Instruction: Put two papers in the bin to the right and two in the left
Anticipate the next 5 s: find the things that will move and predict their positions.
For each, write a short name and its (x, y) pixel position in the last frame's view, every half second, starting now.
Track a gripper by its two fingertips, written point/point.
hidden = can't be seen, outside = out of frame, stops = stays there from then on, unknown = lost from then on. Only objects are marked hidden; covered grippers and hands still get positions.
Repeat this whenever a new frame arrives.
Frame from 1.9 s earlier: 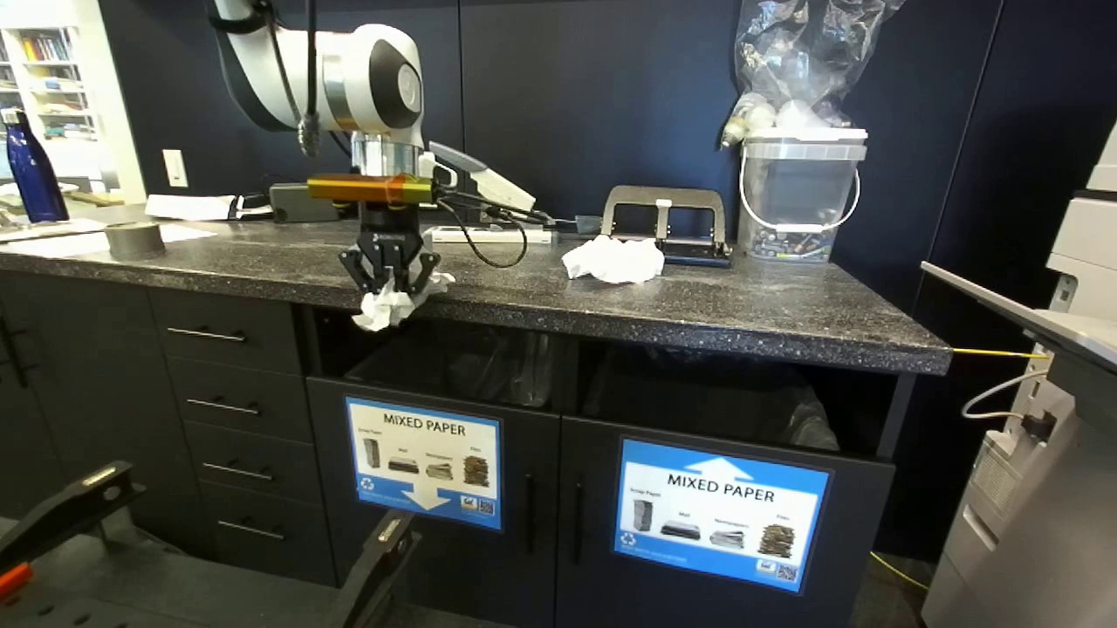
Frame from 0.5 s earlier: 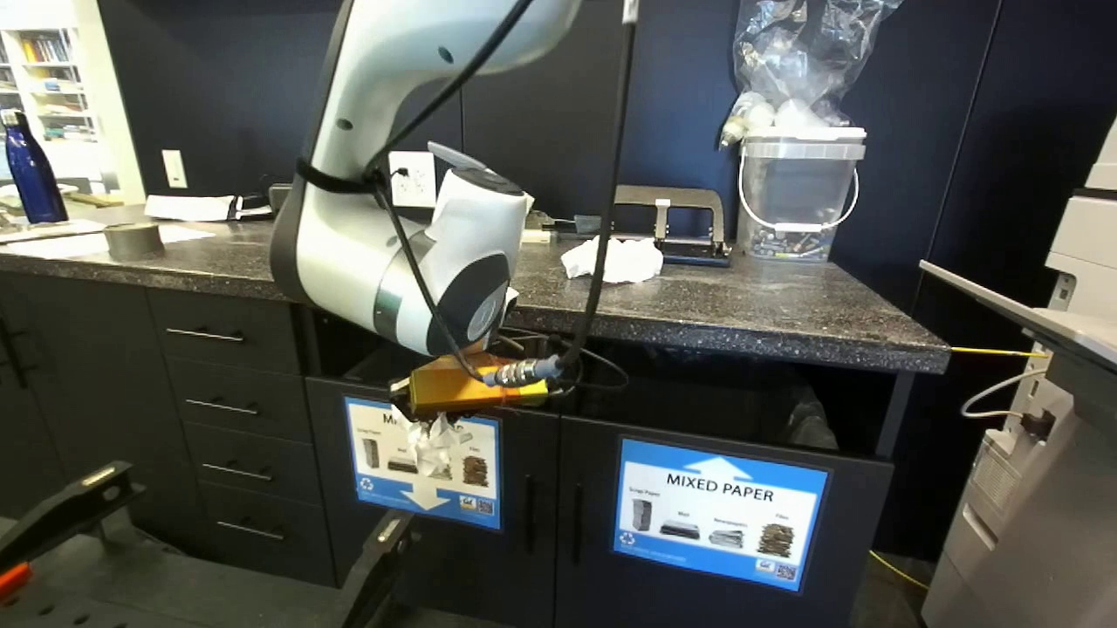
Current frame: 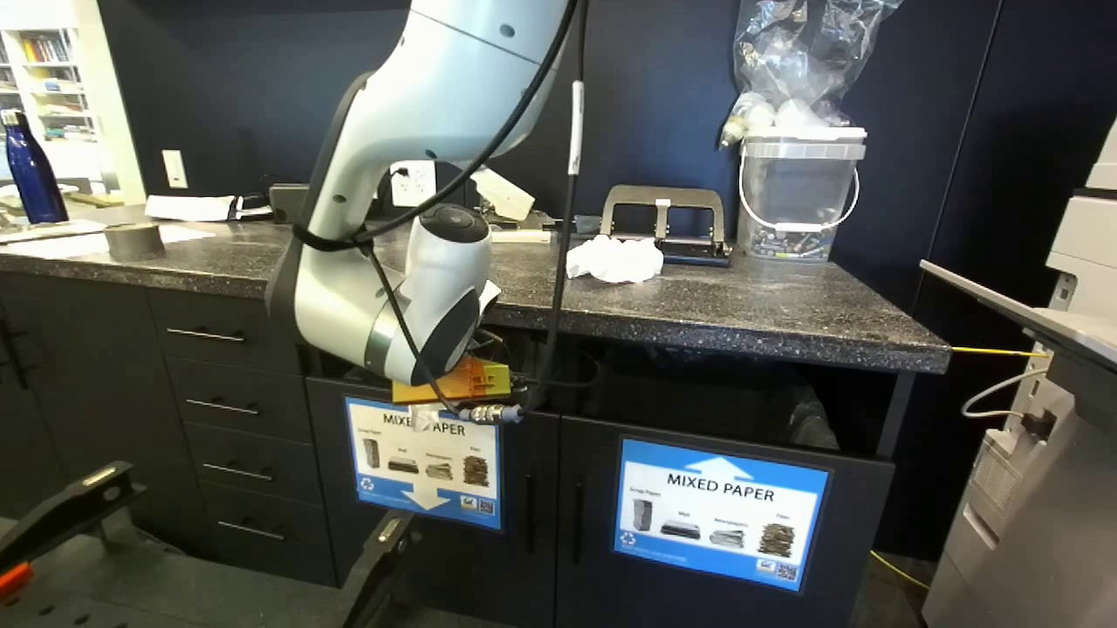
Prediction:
gripper: (432, 393)/(425, 393) (449, 374)/(443, 374) (445, 368)/(439, 368) (441, 360)/(435, 360) (442, 361)/(434, 360) (456, 363)/(420, 358) (467, 370)/(419, 363) (469, 374)/(420, 369) (452, 382)/(399, 376) (389, 355)/(329, 350) (449, 238)/(390, 235)

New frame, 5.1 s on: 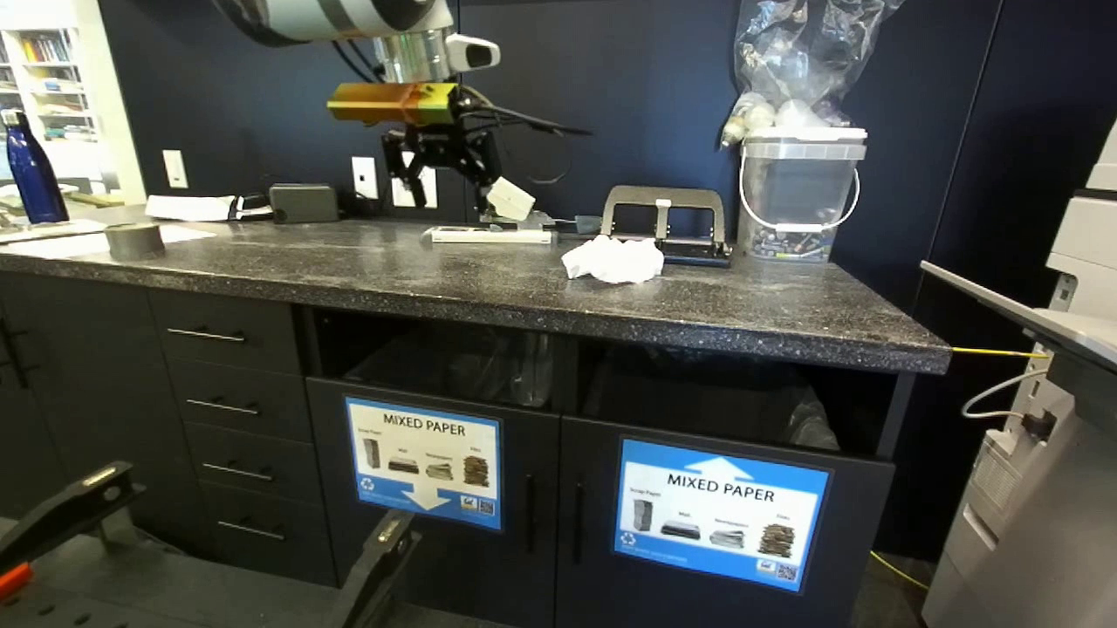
crumpled white paper: (614, 260) (614, 260) (614, 260) (614, 260) (614, 260) (612, 261) (611, 264) (612, 267) (612, 271) (616, 276) (622, 284)
gripper: (481, 210)/(424, 207) (579, 193)/(529, 187) (600, 218)/(559, 211) (651, 234)/(609, 229) (646, 248)/(604, 238) (631, 263)/(589, 252) (622, 278)/(587, 269) (607, 280)/(596, 278) (606, 283)/(602, 283) (612, 289)/(607, 289) (618, 297)/(613, 296)

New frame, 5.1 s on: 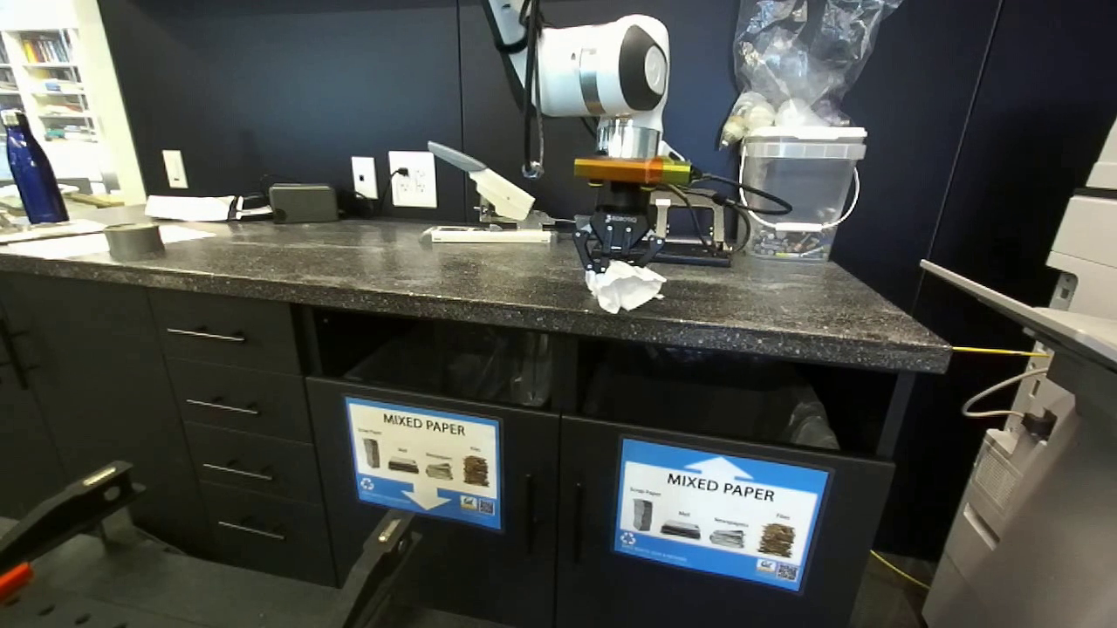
crumpled white paper: (623, 286) (619, 309) (607, 354) (624, 398) (647, 410) (666, 410) (672, 398) hidden hidden hidden hidden
gripper: (618, 300)/(613, 300) (613, 322)/(607, 321) (594, 365)/(588, 364) (610, 411)/(604, 410) (636, 421)/(630, 421) (659, 423)/(654, 424) (666, 402)/(662, 402) (681, 400)/(676, 400) (675, 390)/(670, 390) stops

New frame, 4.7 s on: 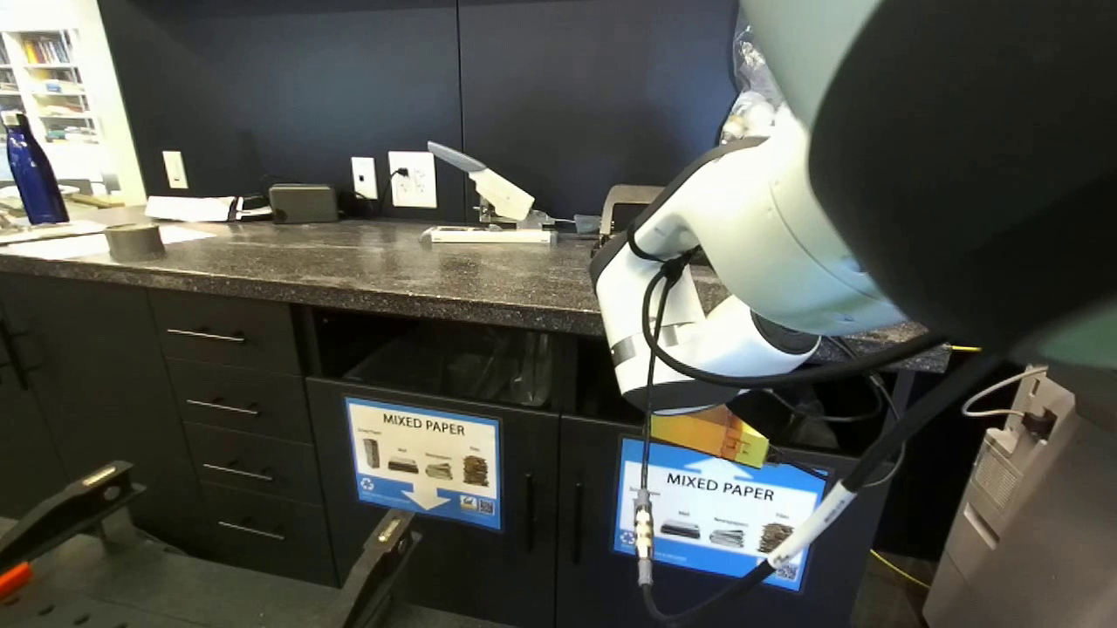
gripper: (669, 394)/(665, 393) (666, 393)/(662, 391) (665, 391)/(661, 389) (655, 406)/(650, 404) (656, 405)/(652, 403) (671, 420)/(638, 406) (690, 428)/(636, 416) (684, 407)/(630, 410) (663, 388)/(610, 394) (680, 400)/(624, 401) (696, 382)/(635, 381)

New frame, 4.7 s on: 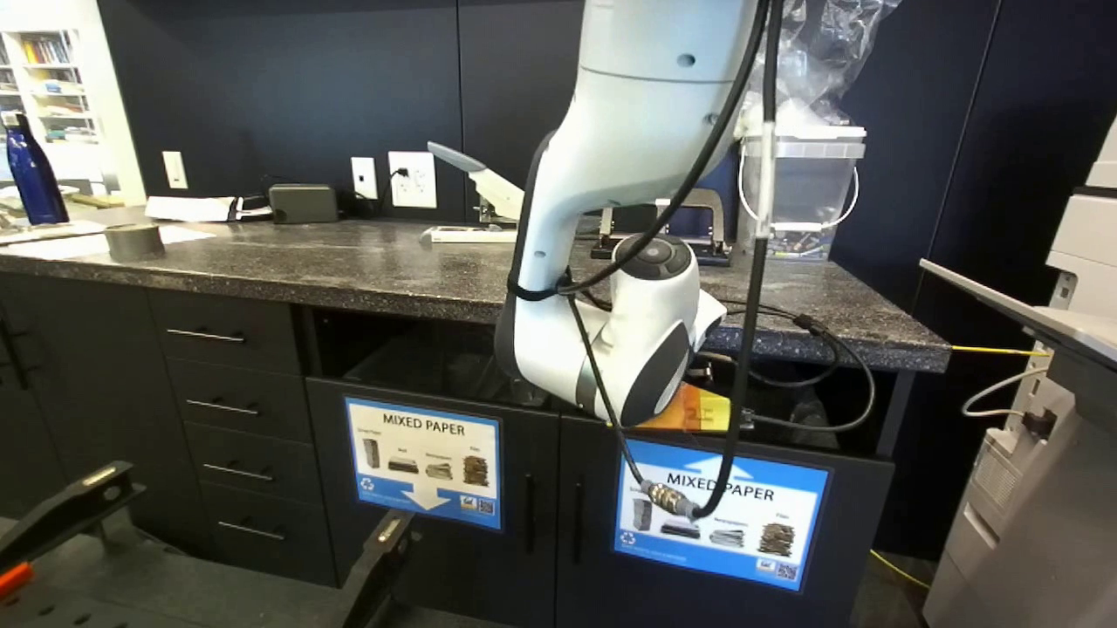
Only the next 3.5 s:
gripper: (688, 400)/(629, 399) (696, 378)/(633, 378) (664, 354)/(591, 356) (539, 269)/(461, 268) (399, 178)/(295, 162) (271, 40)/(122, 23) outside/(160, 3) outside/(166, 9)

